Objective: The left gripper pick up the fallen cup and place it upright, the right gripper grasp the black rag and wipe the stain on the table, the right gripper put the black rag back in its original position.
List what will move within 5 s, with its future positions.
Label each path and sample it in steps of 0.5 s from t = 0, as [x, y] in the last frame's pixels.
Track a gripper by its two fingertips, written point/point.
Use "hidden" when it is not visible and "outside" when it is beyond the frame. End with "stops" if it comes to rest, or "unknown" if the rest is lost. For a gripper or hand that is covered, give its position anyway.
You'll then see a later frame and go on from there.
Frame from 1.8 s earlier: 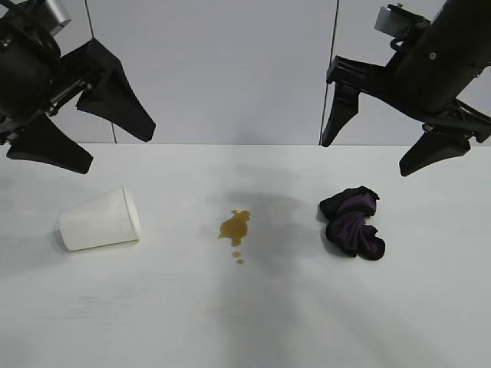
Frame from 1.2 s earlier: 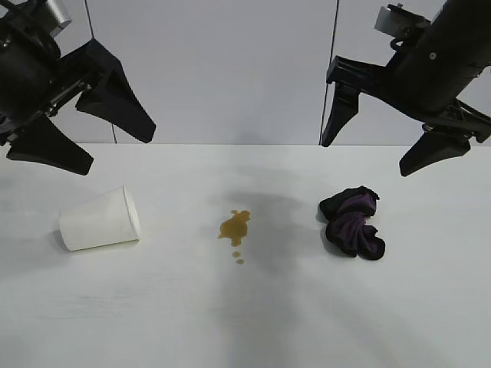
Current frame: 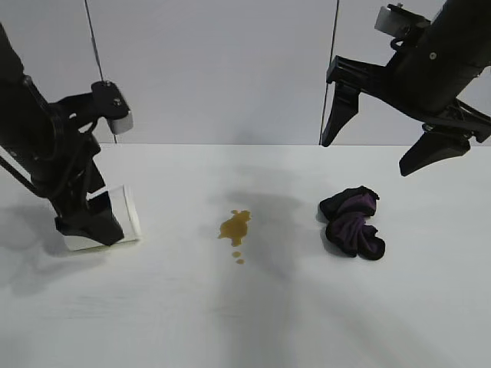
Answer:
white paper cup: [101, 220] [103, 222] [107, 204] [122, 152] [131, 123] [135, 162] [144, 203] [140, 217] [135, 223] stops
robot's left gripper: [110, 212]/[121, 246] [125, 231]/[134, 260] [128, 229]/[135, 251] [150, 154]/[163, 172] [150, 95]/[161, 105] [165, 160]/[170, 174] [170, 205]/[174, 218] [170, 202]/[175, 223] [163, 155]/[175, 157] [127, 171]/[166, 150] [105, 174]/[146, 157]
robot's right gripper: [339, 155]/[388, 172] [339, 152]/[387, 170] [339, 152]/[387, 169] [339, 152]/[387, 169] [339, 152]/[387, 169] [339, 152]/[387, 169] [339, 152]/[387, 169] [339, 152]/[387, 169] [340, 153]/[388, 169] [343, 153]/[391, 168] [338, 204]/[380, 213]

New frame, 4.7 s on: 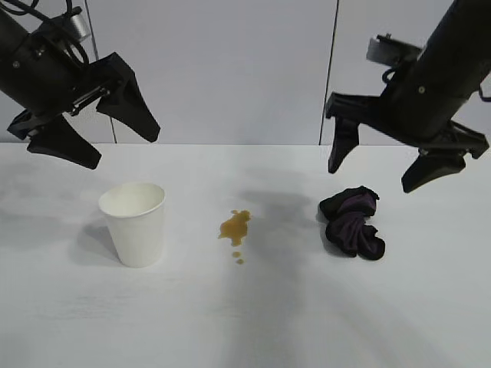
black and purple rag: [352, 222] [352, 222] [351, 224] [266, 192] [245, 214] [272, 209] [260, 216] [225, 222] [280, 196] [320, 207] [348, 223]
robot's left gripper: [119, 169]/[158, 150] [102, 175]/[143, 157] [102, 174]/[143, 156] [102, 174]/[143, 156] [102, 174]/[143, 156] [102, 175]/[143, 157] [102, 176]/[143, 157] [101, 176]/[143, 158] [101, 175]/[142, 158] [101, 175]/[142, 158] [101, 184]/[143, 165]
robot's right gripper: [345, 180]/[391, 191] [331, 208]/[368, 215] [343, 227]/[352, 229] [264, 187]/[270, 188] [221, 242]/[227, 242] [268, 214]/[274, 214] [259, 219]/[264, 219] [220, 223]/[226, 224] [276, 200]/[281, 201] [315, 210]/[320, 210] [343, 220]/[355, 220]

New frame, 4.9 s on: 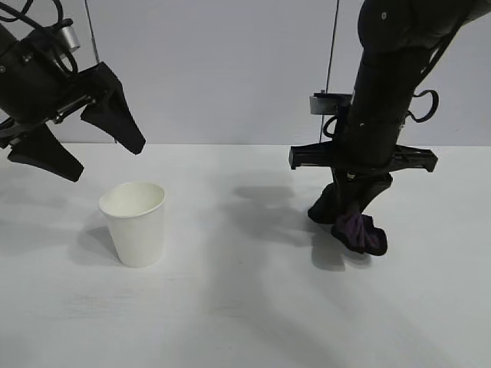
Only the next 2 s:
black and purple rag: [348, 219] [349, 234] [349, 241] stops
robot's left gripper: [101, 181]/[143, 163] [103, 187]/[144, 166] [112, 184]/[153, 159] [114, 183]/[154, 158] [116, 173]/[156, 147]
robot's right gripper: [341, 219]/[347, 219] [329, 178]/[376, 183] [329, 123]/[379, 134] stops

